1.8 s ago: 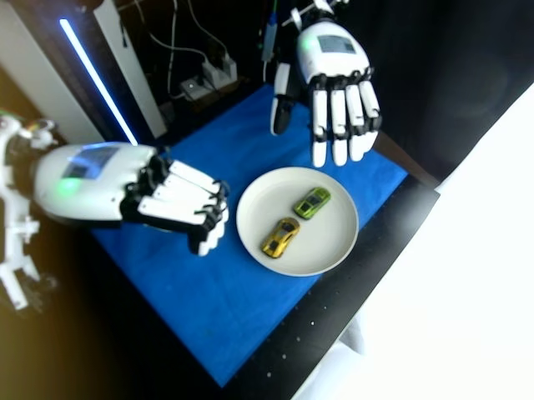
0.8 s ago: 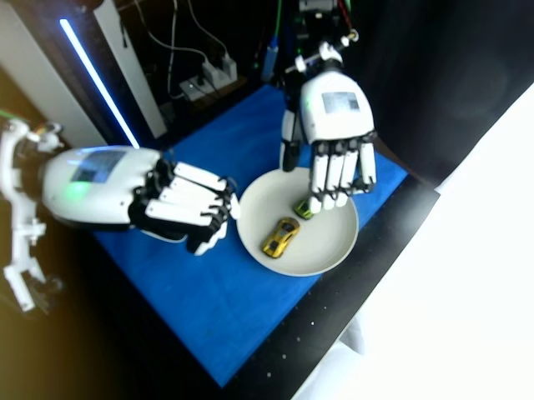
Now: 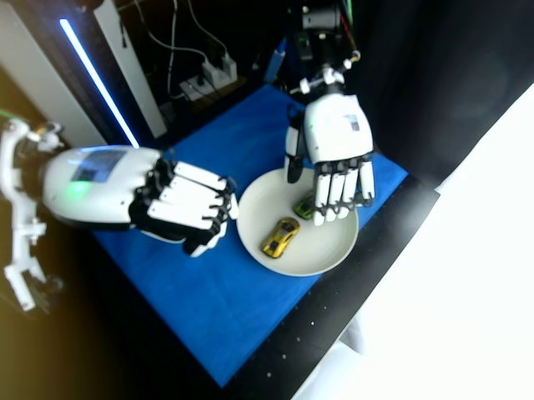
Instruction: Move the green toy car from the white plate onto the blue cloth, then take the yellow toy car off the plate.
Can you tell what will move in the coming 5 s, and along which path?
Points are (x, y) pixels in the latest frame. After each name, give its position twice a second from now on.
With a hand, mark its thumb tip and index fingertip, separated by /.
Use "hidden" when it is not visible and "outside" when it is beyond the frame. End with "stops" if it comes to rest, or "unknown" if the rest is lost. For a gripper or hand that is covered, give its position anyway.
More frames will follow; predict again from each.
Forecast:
green toy car: (312, 202) (312, 202) (313, 202) (309, 199) (305, 186) (296, 158) (275, 136) (264, 133) stops
left robot hand: (183, 239)/(234, 217) (184, 241)/(234, 220) (185, 238)/(236, 218) (185, 240)/(236, 218) (185, 241)/(234, 218) (185, 240)/(232, 219) (184, 237)/(231, 220) (184, 235)/(232, 222) (184, 235)/(234, 220) (188, 238)/(236, 228) (213, 238)/(255, 228)
right robot hand: (292, 181)/(318, 223) (296, 185)/(319, 225) (296, 188)/(316, 225) (298, 188)/(317, 215) (298, 178)/(313, 194) (290, 153)/(297, 160) (266, 133)/(268, 139) (252, 128)/(255, 137) (235, 111)/(260, 138) (250, 103)/(284, 130) (268, 106)/(297, 125)

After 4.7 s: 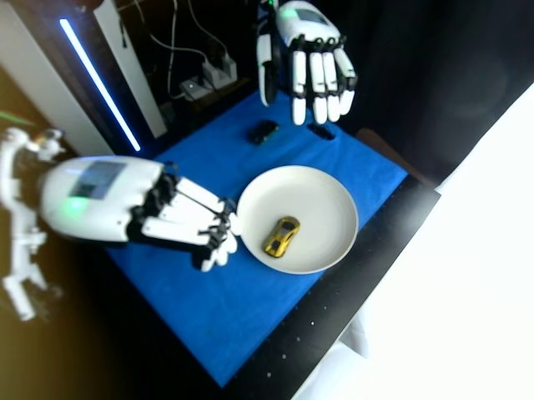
left robot hand: (190, 240)/(237, 233) (228, 237)/(268, 225) (261, 235)/(295, 221) (271, 234)/(307, 225) (272, 220)/(306, 213) (270, 227)/(304, 220) (269, 232)/(303, 223) (269, 235)/(302, 227) (269, 238)/(300, 230) (270, 237)/(293, 233) (271, 237)/(295, 233)
right robot hand: (267, 104)/(298, 123) (268, 107)/(296, 127) (269, 110)/(294, 130) (267, 112)/(290, 131) (269, 112)/(287, 130) (269, 110)/(284, 123) (264, 108)/(290, 128) (263, 108)/(289, 127) (262, 107)/(288, 127) (265, 107)/(282, 119) (270, 107)/(279, 112)

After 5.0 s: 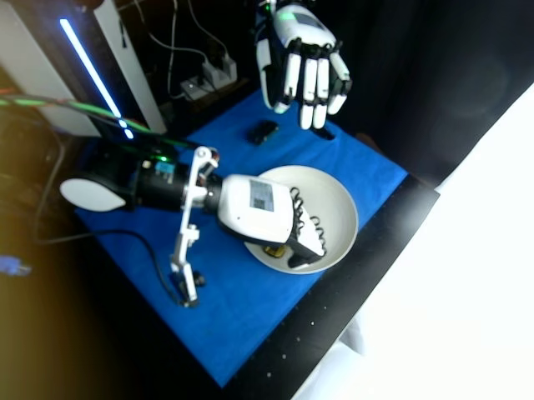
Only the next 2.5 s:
left robot hand: (271, 237)/(295, 233) (272, 237)/(293, 233) (259, 236)/(279, 232) (223, 231)/(245, 224) (191, 220)/(211, 212) (169, 211)/(184, 202)

